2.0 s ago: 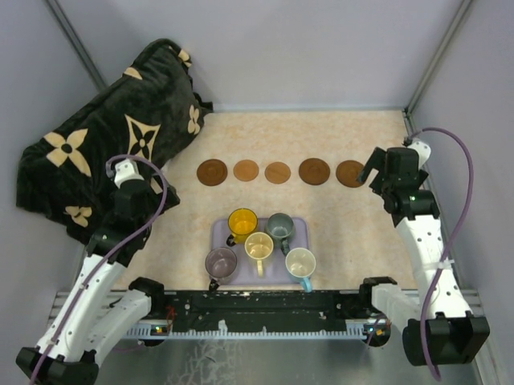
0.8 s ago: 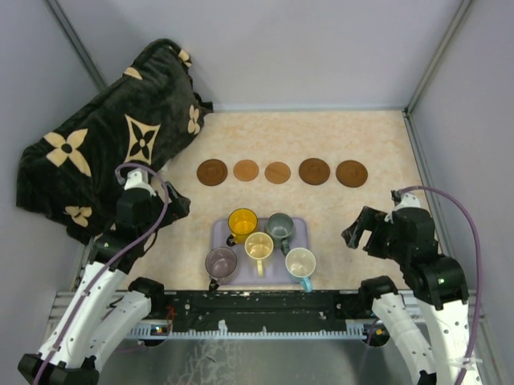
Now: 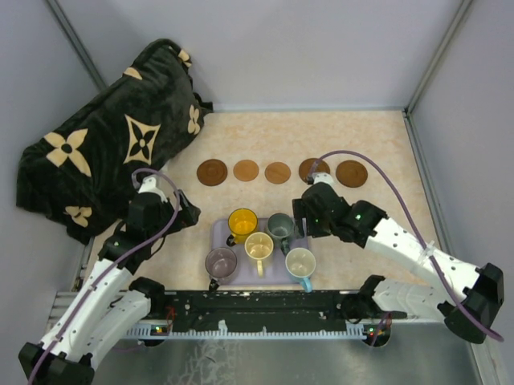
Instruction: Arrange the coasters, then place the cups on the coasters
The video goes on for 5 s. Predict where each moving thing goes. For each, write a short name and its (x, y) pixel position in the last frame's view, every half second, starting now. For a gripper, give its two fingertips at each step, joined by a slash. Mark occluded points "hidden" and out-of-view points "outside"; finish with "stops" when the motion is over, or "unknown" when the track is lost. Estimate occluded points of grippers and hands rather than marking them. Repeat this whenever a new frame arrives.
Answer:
yellow mug with black handle: (242, 225) (242, 225) (242, 225) (242, 225) (241, 223) (236, 216) (232, 210) (222, 192) (211, 172) (207, 160) (208, 162)
robot's left gripper: (175, 218)/(199, 210) (185, 221)/(209, 216) (201, 225)/(224, 225) (212, 231)/(235, 235) (221, 237)/(237, 241) (229, 239)/(235, 240) (231, 237)/(235, 238) (216, 208)/(220, 209) (201, 184)/(205, 184) (203, 174)/(207, 174) (206, 177)/(209, 177)
robot's right gripper: (296, 229)/(319, 225) (291, 226)/(313, 223) (292, 217)/(315, 215) (294, 215)/(316, 213) (293, 213)/(316, 212) (294, 212)/(318, 211) (295, 213)/(318, 212) (296, 215)/(319, 214) stops

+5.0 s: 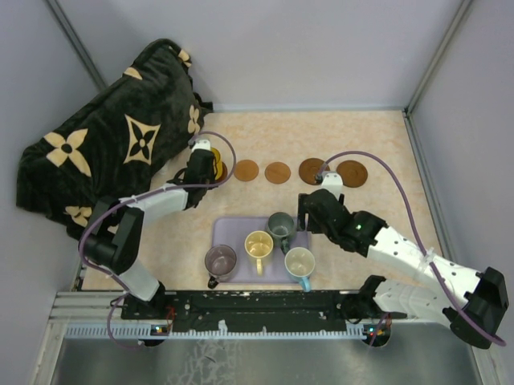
robot's left gripper: (206, 177)/(209, 177) (206, 176)/(210, 176) (207, 176)/(211, 176) (206, 176)/(210, 175) (205, 175)/(211, 175) (203, 175)/(210, 174) (201, 177)/(208, 176) (192, 172)/(211, 168) (206, 204)/(228, 203) (197, 231)/(221, 230) (207, 248)/(231, 250)
robot's right gripper: (299, 217)/(321, 217) (299, 218)/(321, 217) (298, 218)/(321, 218) (298, 218)/(320, 218) (297, 219)/(320, 218) (297, 219)/(320, 218) (297, 219)/(320, 219) (298, 219)/(320, 219) (298, 218)/(324, 217) (310, 205)/(335, 208) (309, 205)/(334, 209)

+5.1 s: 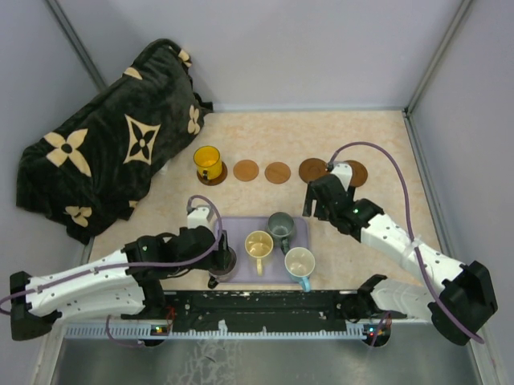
purple mug with black handle: (220, 263) (220, 263) (220, 262) (222, 258) (225, 254) (222, 246) (220, 227) (243, 197) (272, 166) (259, 167) (233, 190)
robot's left gripper: (207, 255)/(232, 258) (201, 272)/(224, 274) (211, 279)/(222, 281) (217, 280)/(222, 281) (219, 276)/(223, 276) (214, 265)/(219, 265) (212, 245)/(217, 246) (230, 198)/(235, 198) (266, 177)/(271, 178) (254, 178)/(258, 179) (226, 202)/(230, 202)
robot's right gripper: (309, 206)/(334, 209) (308, 209)/(333, 212) (308, 214)/(332, 217) (306, 216)/(330, 219) (306, 216)/(330, 219) (306, 216)/(330, 220) (308, 218)/(332, 221) (331, 210)/(354, 218) (347, 204)/(370, 215) (343, 206)/(363, 214) (321, 209)/(339, 211)

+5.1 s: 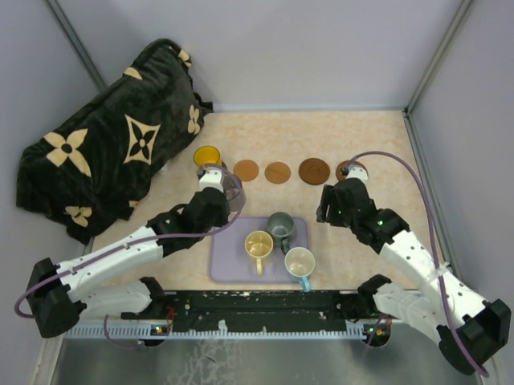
purple mug with black handle: (230, 193) (230, 231) (226, 233) stops
grey-green mug: (280, 229) (280, 229) (280, 229) (280, 229) (280, 229) (279, 229) hidden hidden hidden (241, 161) hidden
robot's left gripper: (224, 208)/(229, 208) (225, 246)/(229, 247) (221, 251)/(225, 251) stops
robot's right gripper: (318, 211)/(336, 213) (295, 224)/(311, 222) (284, 241)/(297, 238) (282, 246)/(294, 243) (282, 247)/(291, 244) (285, 244)/(290, 242) (280, 217)/(284, 216) (264, 185)/(269, 185) (250, 176)/(254, 176) (242, 173)/(246, 172) (243, 173)/(247, 172)

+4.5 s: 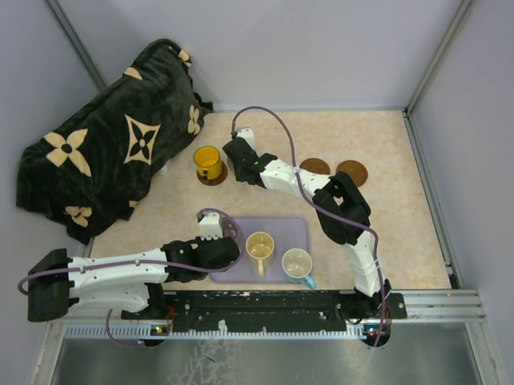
robot's right gripper: (242, 173)/(246, 172) (243, 173)/(247, 172) (243, 175)/(247, 174) (243, 175)/(247, 175) (243, 178)/(248, 178) (238, 182)/(249, 181) (237, 185)/(251, 183) (239, 170)/(263, 167) (286, 206)/(310, 200) (303, 248)/(324, 240) (305, 258)/(319, 253)

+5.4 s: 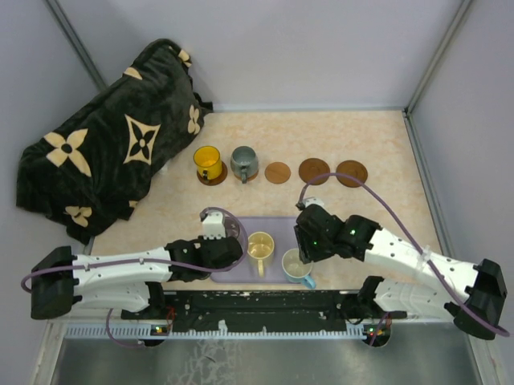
light blue mug with white inside: (298, 266) (297, 259) (295, 251) (293, 242) (293, 242) (293, 242) (293, 242) hidden hidden hidden hidden
robot's right gripper: (301, 257)/(311, 253) (305, 250)/(307, 250) (302, 237)/(305, 236) (293, 220)/(305, 217) (298, 231)/(316, 227) (295, 255)/(312, 250) (292, 258)/(307, 253) (294, 258)/(303, 255) (297, 253)/(300, 252) (292, 218)/(295, 218) (287, 183)/(290, 182)

